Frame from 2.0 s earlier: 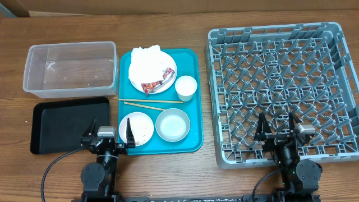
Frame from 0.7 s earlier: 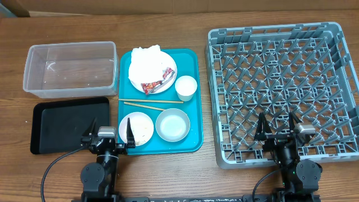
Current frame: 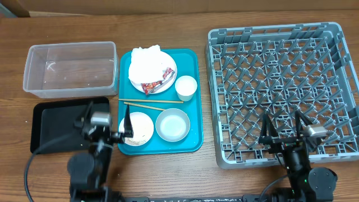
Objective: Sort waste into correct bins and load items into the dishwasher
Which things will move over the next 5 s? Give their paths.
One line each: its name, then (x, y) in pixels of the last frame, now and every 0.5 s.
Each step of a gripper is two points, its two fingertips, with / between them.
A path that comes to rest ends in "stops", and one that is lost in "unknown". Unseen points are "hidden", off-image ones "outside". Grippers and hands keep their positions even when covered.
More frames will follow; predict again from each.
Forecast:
crumpled white napkin: (145, 63) (145, 63) (145, 63) (146, 64) (146, 65) (147, 65) (125, 54) (71, 68) (79, 74) stops
red foil wrapper: (158, 82) (158, 82) (158, 82) (156, 81) (154, 80) (150, 79) (134, 58) (85, 65) (100, 69) (103, 70) (103, 70)
robot's left gripper: (93, 102)/(127, 106) (107, 62)/(137, 69) (122, 54)/(148, 67) (137, 56)/(158, 70) (150, 66)/(168, 79) (159, 74)/(159, 74) (134, 46)/(134, 46) (79, 57)/(79, 57) (79, 61)/(99, 45) (125, 53)/(147, 53) (167, 73)/(184, 81)
robot's right gripper: (270, 115)/(302, 110) (283, 104)/(319, 103) (275, 80)/(309, 81) (266, 83)/(298, 84) (266, 84)/(297, 86) stops

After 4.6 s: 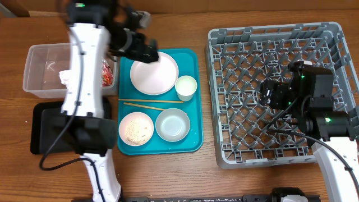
white cup: (186, 88) (186, 88) (186, 88) (186, 88) (185, 88) (185, 87) (183, 84) (177, 69) (180, 63) (183, 57) (186, 54)
robot's left gripper: (139, 56)/(161, 60) (169, 75)/(184, 83) (172, 81)/(180, 85) (173, 81)/(179, 83) (175, 81)/(178, 82) (175, 81)/(177, 82) (177, 84)/(177, 84) (160, 65)/(160, 65) (167, 58)/(167, 58) (175, 61)/(175, 61) (175, 58)/(175, 58)
robot's right gripper: (266, 86)/(297, 88) (266, 87)/(297, 88) (266, 87)/(297, 88) (266, 87)/(297, 88) (266, 87)/(297, 88) (266, 87)/(297, 88) (263, 85)/(292, 86) (232, 56)/(246, 52) (190, 71)/(194, 62) (194, 64)/(200, 54) (203, 59)/(210, 48)

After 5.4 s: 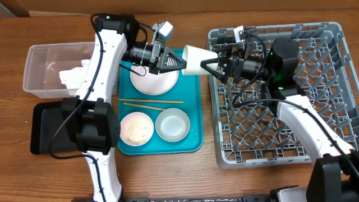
white cup: (200, 61) (195, 62) (199, 62) (203, 60) (213, 57) (223, 87) (233, 117) (241, 148) (234, 149) stops
robot's left gripper: (188, 64)/(188, 64) (185, 63)/(185, 63) (189, 62)/(189, 62) (188, 63)/(188, 63) (183, 59)/(186, 54) (153, 44)/(163, 44) (147, 48)/(162, 50) (146, 51)/(162, 54) (126, 36)/(146, 37) (121, 82)/(144, 81) (138, 114)/(150, 110)
robot's right gripper: (203, 63)/(207, 52) (201, 69)/(202, 59) (193, 73)/(195, 63) (199, 68)/(201, 59) (215, 60)/(217, 56) (229, 94)/(241, 95) (242, 137)/(261, 139) (236, 139)/(263, 142) (221, 97)/(250, 100) (229, 90)/(260, 93) (232, 87)/(265, 90)

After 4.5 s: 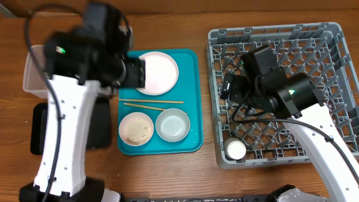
pink bowl: (136, 128) (135, 127) (133, 125) (132, 117) (121, 111) (89, 113) (77, 110) (78, 109) (78, 109) (76, 107) (125, 98)
rice grains: (136, 131) (135, 129) (133, 127) (132, 119) (120, 113) (85, 118) (77, 123) (79, 125) (81, 127) stops
robot's left gripper: (121, 82)/(144, 81) (138, 114)/(150, 110) (144, 118)/(150, 116) (149, 122)/(149, 122) (135, 106)/(135, 106) (93, 106)/(93, 106) (74, 101)/(74, 101) (68, 98)/(68, 98) (70, 101)/(70, 101) (69, 100)/(69, 100) (132, 96)/(132, 96)
robot's right gripper: (229, 90)/(260, 93) (232, 87)/(265, 90) (232, 87)/(265, 90) (233, 87)/(265, 90) (232, 83)/(264, 86) stops

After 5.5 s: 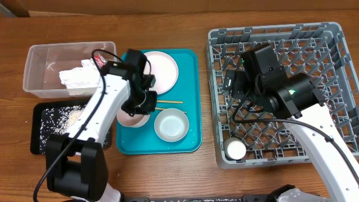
pale grey bowl: (172, 125) (174, 125) (174, 125) (175, 125) (178, 93) hidden (250, 31) (246, 43) (239, 47) (229, 58) (224, 66)
robot's left gripper: (149, 113)/(149, 113) (148, 116)/(158, 116) (129, 77)/(144, 76) (100, 73)/(129, 66) stops
robot's right gripper: (231, 84)/(264, 86) (215, 78)/(246, 79) (183, 109)/(203, 103) (193, 121)/(196, 120) (200, 88)/(200, 88) (269, 26)/(269, 26) (262, 36)/(263, 36) (261, 48)/(261, 48) (253, 49)/(253, 49) (233, 65)/(242, 63) (186, 68)/(206, 66)

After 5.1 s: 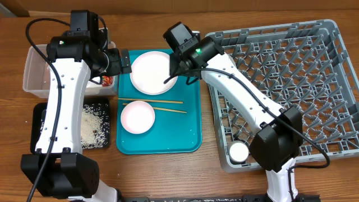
pink bowl: (137, 117) (137, 117) (137, 117) (148, 111) (205, 75) (248, 66) (251, 78) (244, 85) (239, 94) (234, 105) (231, 111)
robot's left gripper: (100, 73)/(129, 66) (101, 68)/(129, 62) (87, 47)/(117, 38) stops
robot's right gripper: (177, 69)/(196, 68) (151, 105)/(168, 102) (155, 118)/(165, 116) (165, 117)/(165, 117) (239, 74)/(239, 74) (275, 78)/(275, 78) (269, 85)/(269, 85) (263, 92)/(263, 92) (237, 103)/(252, 103) (194, 67)/(213, 68) (175, 72)/(185, 74)

